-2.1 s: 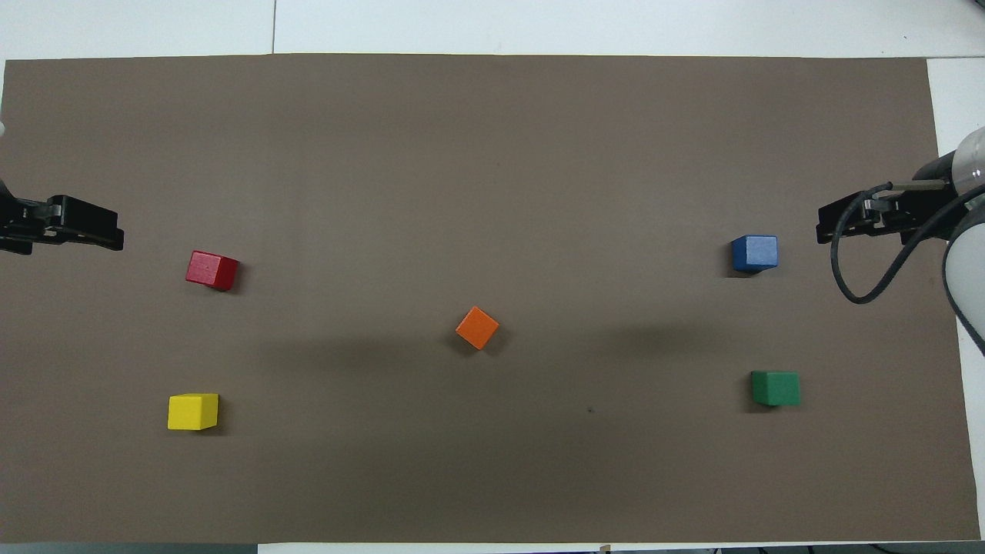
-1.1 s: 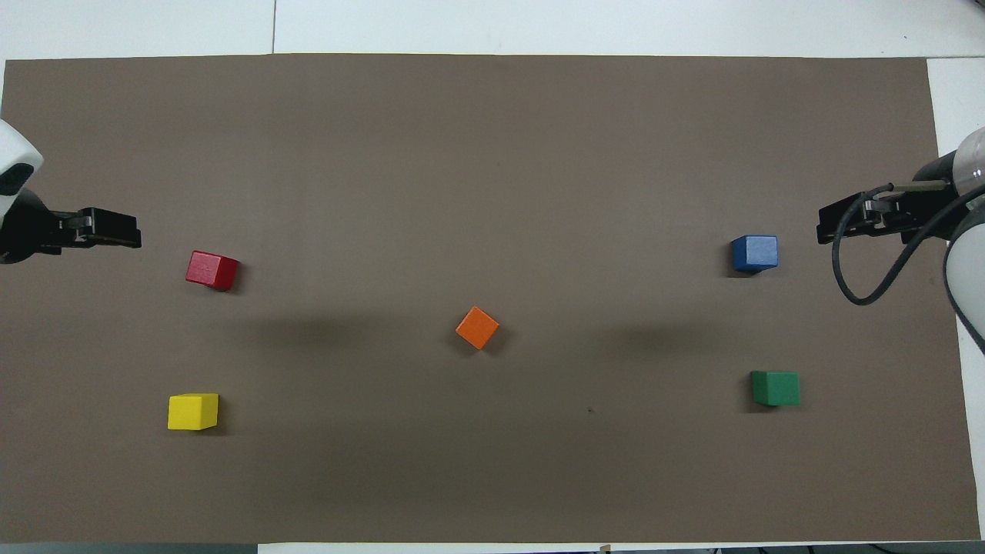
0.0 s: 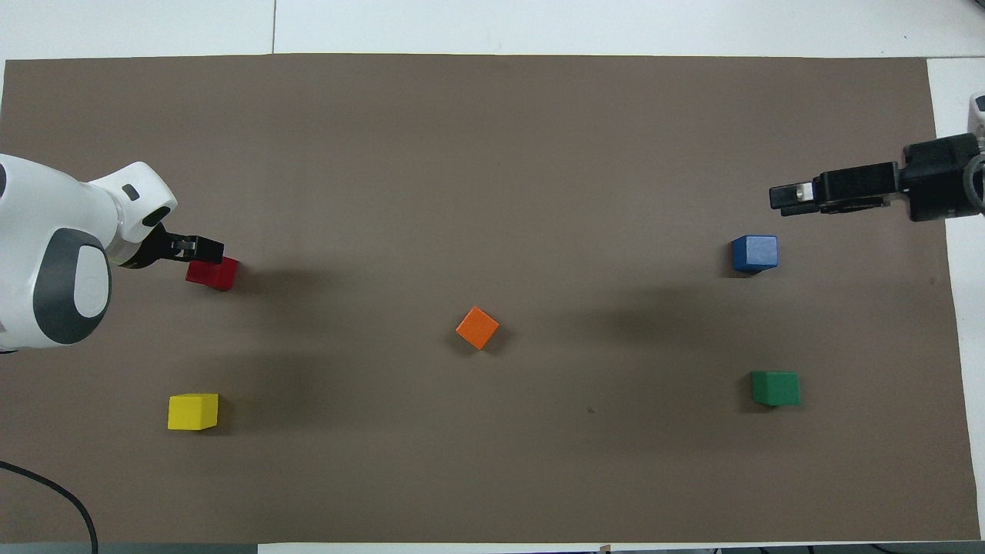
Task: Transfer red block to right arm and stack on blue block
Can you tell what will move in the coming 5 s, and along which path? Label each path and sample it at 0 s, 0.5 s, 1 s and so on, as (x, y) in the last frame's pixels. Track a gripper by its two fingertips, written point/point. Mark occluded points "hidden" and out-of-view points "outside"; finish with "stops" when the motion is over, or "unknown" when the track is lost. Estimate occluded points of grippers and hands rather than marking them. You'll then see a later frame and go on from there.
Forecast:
red block: (212, 271) (212, 271) (212, 271) (215, 271) (231, 255) (288, 243) (357, 239) (480, 228) (512, 222) (525, 245) (531, 251)
robot's left gripper: (214, 253)/(156, 249) (226, 262)/(171, 257) (227, 263)/(183, 259) (228, 265)/(198, 265) (236, 238)/(206, 253) (294, 216)/(276, 251) (369, 214)/(362, 259) (477, 212)/(485, 256) (503, 203)/(515, 245) (519, 225)/(528, 269) (521, 228)/(529, 272)
robot's right gripper: (781, 207)/(770, 199) (718, 248)/(756, 220) (624, 243)/(672, 210) (589, 237)/(643, 202) (578, 246)/(631, 213) (552, 243)/(598, 222) (550, 242)/(596, 223) (524, 258)/(567, 238) (520, 255)/(565, 235) (514, 257)/(559, 237) (509, 256)/(553, 235)

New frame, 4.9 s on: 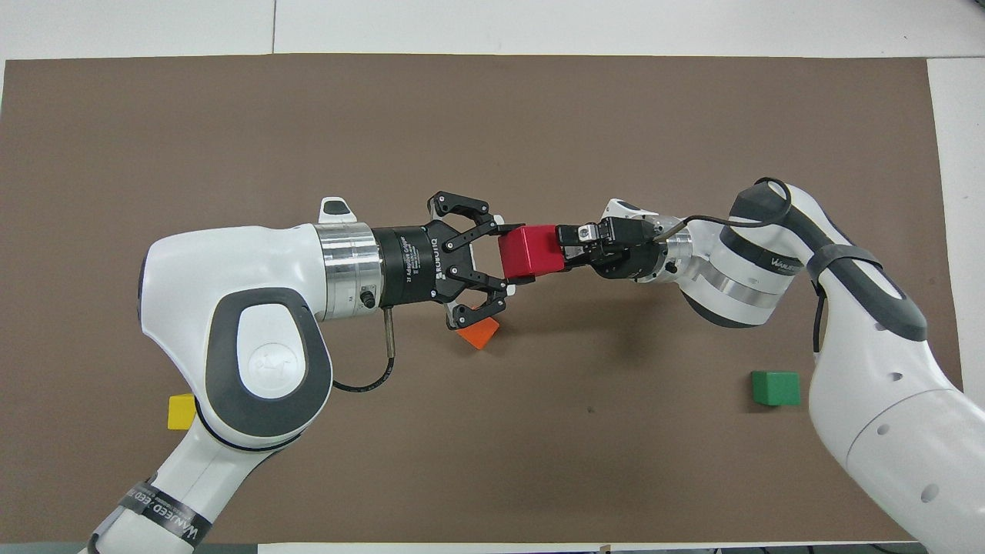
red block: (531, 251) (528, 251) (528, 248) (526, 246) (530, 233) (593, 197) (678, 209) (746, 226) (809, 236) (806, 235) (784, 248)
robot's left gripper: (521, 227)/(529, 272) (518, 227)/(527, 272) (517, 223)/(526, 271) (489, 201)/(502, 278) (353, 201)/(347, 274) (280, 245)/(230, 288) (178, 261)/(105, 267) (136, 287)/(51, 292) (138, 281)/(53, 287) (125, 270)/(40, 277) (123, 266)/(40, 274)
robot's right gripper: (511, 255)/(555, 235) (510, 249)/(535, 237) (509, 247)/(533, 233) (509, 246)/(532, 231) (510, 232)/(532, 214) (581, 202)/(585, 173) (692, 213)/(672, 194) (784, 233)/(748, 225) (839, 230)/(798, 227) (808, 224)/(771, 223) (796, 239)/(762, 237)

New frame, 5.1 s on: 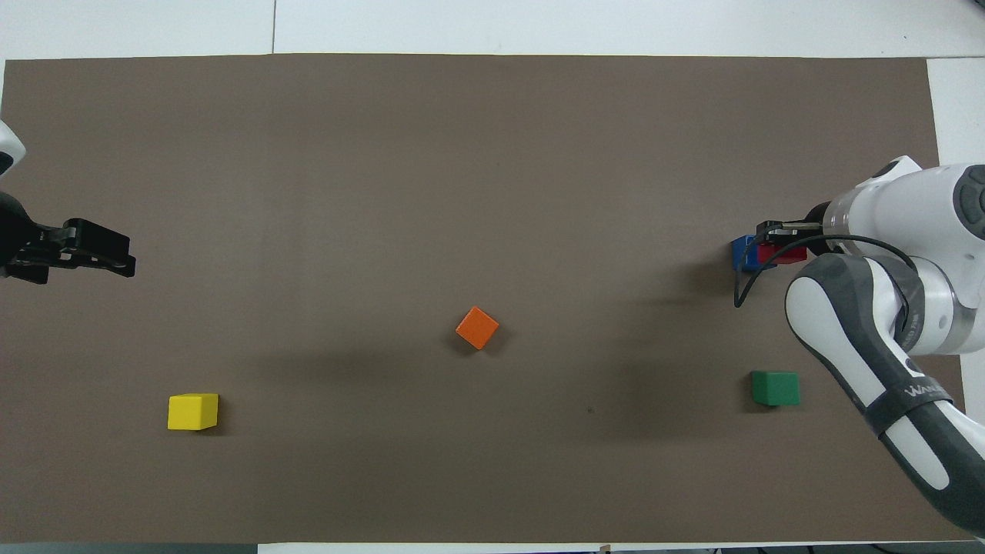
robot's left gripper: (125, 266)/(42, 273) (155, 236)/(72, 240) (165, 237)/(84, 239) (162, 241)/(81, 244) stops
robot's right gripper: (797, 240)/(763, 238) (795, 245)/(762, 243) (791, 246)/(758, 244) (789, 246)/(756, 244) (789, 246)/(756, 244) (789, 246)/(756, 244) (790, 246)/(755, 244) (798, 246)/(750, 244) (817, 241)/(757, 238) (864, 230)/(795, 227) (914, 243)/(840, 251)

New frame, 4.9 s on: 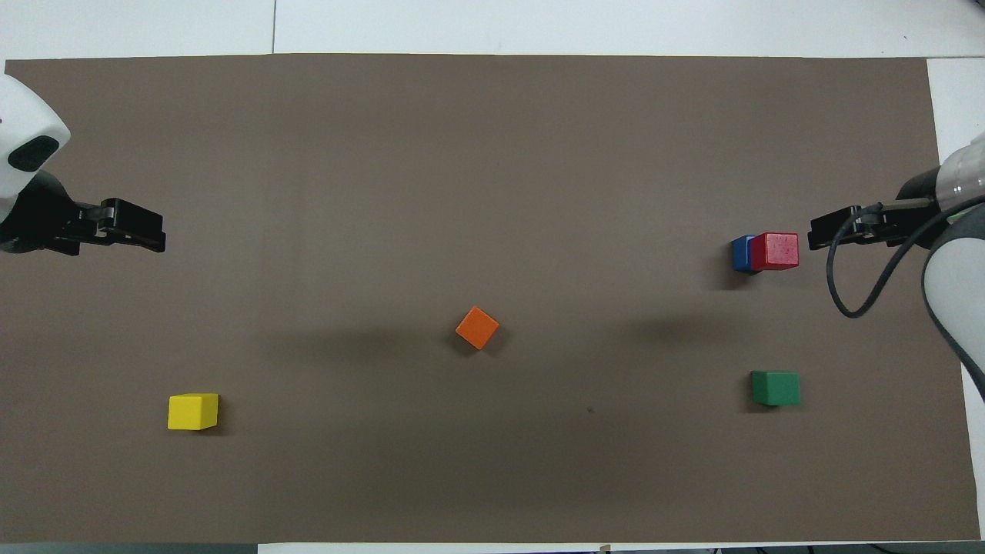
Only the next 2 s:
robot's right gripper: (907, 243)/(833, 250) (927, 242)/(853, 251) (925, 250)/(852, 259) (933, 249)/(857, 260) (935, 250)/(859, 258)

